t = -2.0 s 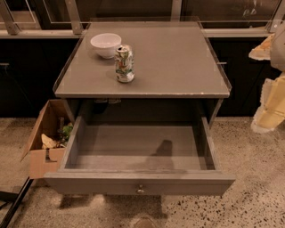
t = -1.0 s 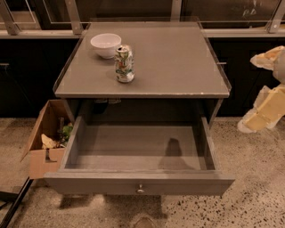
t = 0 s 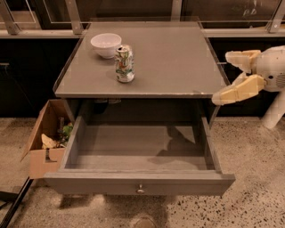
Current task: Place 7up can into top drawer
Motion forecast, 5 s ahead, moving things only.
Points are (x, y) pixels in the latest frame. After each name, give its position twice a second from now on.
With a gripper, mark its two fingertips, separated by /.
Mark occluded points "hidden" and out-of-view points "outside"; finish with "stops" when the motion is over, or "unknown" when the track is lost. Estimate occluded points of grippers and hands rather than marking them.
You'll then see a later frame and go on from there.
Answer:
robot gripper: (226, 57)/(213, 100) (209, 46)/(190, 84) (205, 47)/(186, 85) (193, 49)/(175, 84) (180, 51)/(164, 84) (167, 51)/(153, 82) (155, 51)/(141, 81) (145, 48)/(133, 78) (137, 49)/(124, 78) (129, 50)/(116, 79) (122, 53)/(112, 75)

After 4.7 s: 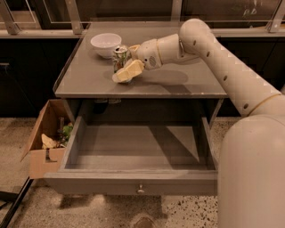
green and silver 7up can: (122, 64) (120, 66) (119, 67) (121, 66) (123, 66) (126, 71) (129, 81) (136, 97) (147, 107) (155, 118) (160, 123)
robot gripper: (126, 50)/(114, 79) (121, 55)/(112, 73) (119, 56)/(111, 71) (120, 55)/(112, 70) (122, 56)/(114, 71) (126, 60)/(116, 76) (128, 69)/(118, 87) (136, 84)/(124, 102) (147, 94)/(135, 112) (155, 105)/(145, 121) (160, 111)/(150, 126)

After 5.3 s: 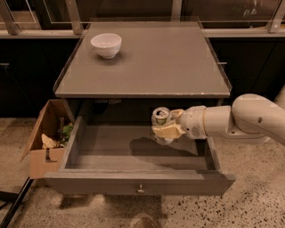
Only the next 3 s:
green and silver 7up can: (163, 126) (163, 128) (167, 134) (168, 138) stops
robot gripper: (162, 114)/(153, 129) (163, 117)/(154, 130) (167, 124)/(158, 136) (169, 129)/(159, 140) (169, 129)/(159, 140) (170, 127)/(158, 143) (175, 119)/(155, 152)

